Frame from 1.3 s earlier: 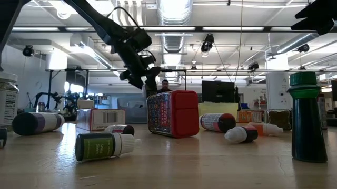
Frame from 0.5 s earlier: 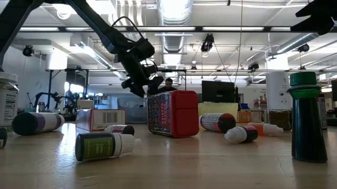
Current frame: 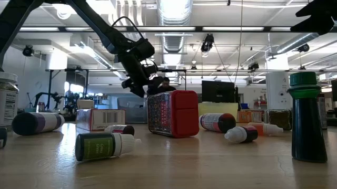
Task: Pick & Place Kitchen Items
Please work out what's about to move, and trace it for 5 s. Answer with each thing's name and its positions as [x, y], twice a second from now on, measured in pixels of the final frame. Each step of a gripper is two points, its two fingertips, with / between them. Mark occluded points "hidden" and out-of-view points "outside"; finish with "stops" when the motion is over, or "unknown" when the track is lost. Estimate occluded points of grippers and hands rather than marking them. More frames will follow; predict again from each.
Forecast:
robot's left gripper: [147, 98]/[156, 98] [146, 97]/[157, 98] [148, 76]/[159, 75] [147, 41]/[156, 35] [141, 16]/[147, 2] [134, 20]/[136, 5] [129, 34]/[128, 20] stops
robot's right gripper: [296, 17]/[290, 31] [295, 18]/[291, 30] [295, 19]/[291, 29] [295, 20]/[291, 28] [295, 19]/[291, 29] [295, 18]/[291, 30] [296, 17]/[290, 31] [296, 17]/[290, 30] outside/[284, 6] [275, 5]/[275, 14] [267, 34]/[269, 34]

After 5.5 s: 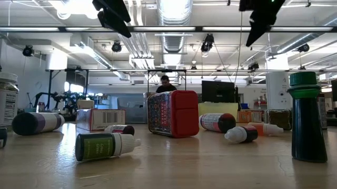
robot's right gripper: [247, 48]/[248, 46] [252, 71]/[251, 69] [249, 92]/[246, 89] [245, 107]/[241, 102] [238, 106]/[236, 101] [232, 106]/[236, 102] [221, 101]/[234, 100] [226, 101]/[239, 99] [221, 96]/[230, 97] [223, 90]/[228, 90] [230, 98]/[232, 98]

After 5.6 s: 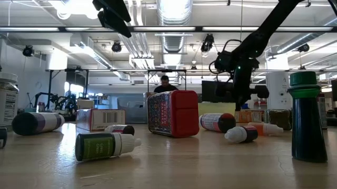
robot's right gripper: [238, 109]/[238, 109] [239, 109]/[239, 109] [239, 114]/[239, 114] [245, 115]/[245, 115] [252, 94]/[252, 94] [248, 99]/[248, 99] [252, 104]/[252, 104] [239, 84]/[239, 84] [227, 81]/[227, 82] [238, 88]/[233, 87] [243, 102]/[236, 100]

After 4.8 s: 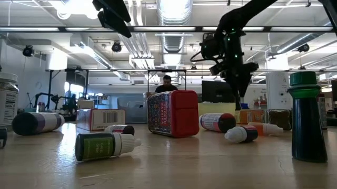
robot's right gripper: [242, 98]/[235, 97] [247, 108]/[238, 106] [249, 112]/[241, 110] [249, 110]/[241, 108] [249, 113]/[242, 111] [250, 112]/[242, 109] [249, 114]/[242, 111] [243, 114]/[238, 110] [244, 113]/[241, 111] [248, 111]/[244, 112] [249, 105]/[242, 103]

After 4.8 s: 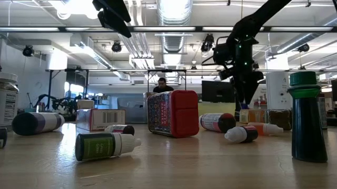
orange cardboard box: [253, 116] [253, 116] [253, 116] [253, 116] [253, 116] [253, 116] [253, 116] [253, 117] [252, 117] [252, 117] [251, 106]
robot's right gripper: [247, 104]/[242, 103] [253, 110]/[245, 109] [252, 110]/[245, 108] [247, 103]/[241, 102] [251, 102]/[243, 103] [254, 106]/[244, 106] [255, 111]/[245, 111] [256, 115]/[246, 114] [254, 121]/[245, 118] stops

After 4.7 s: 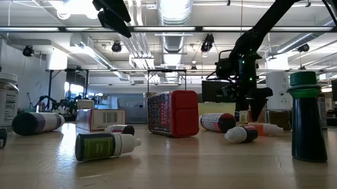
orange cardboard box: [252, 117] [251, 98] [249, 80] [215, 51] [183, 51] [163, 68] [152, 87] [151, 98] [152, 101] stops
robot's right gripper: [254, 121]/[244, 119] [253, 117]/[246, 116] [241, 83]/[236, 83] [206, 36]/[203, 40] [177, 35]/[174, 42] [157, 52]/[155, 60] [146, 71]/[144, 78] [145, 79]/[144, 85] [146, 78]/[143, 85] [146, 70]/[144, 78] [159, 70]/[159, 75]

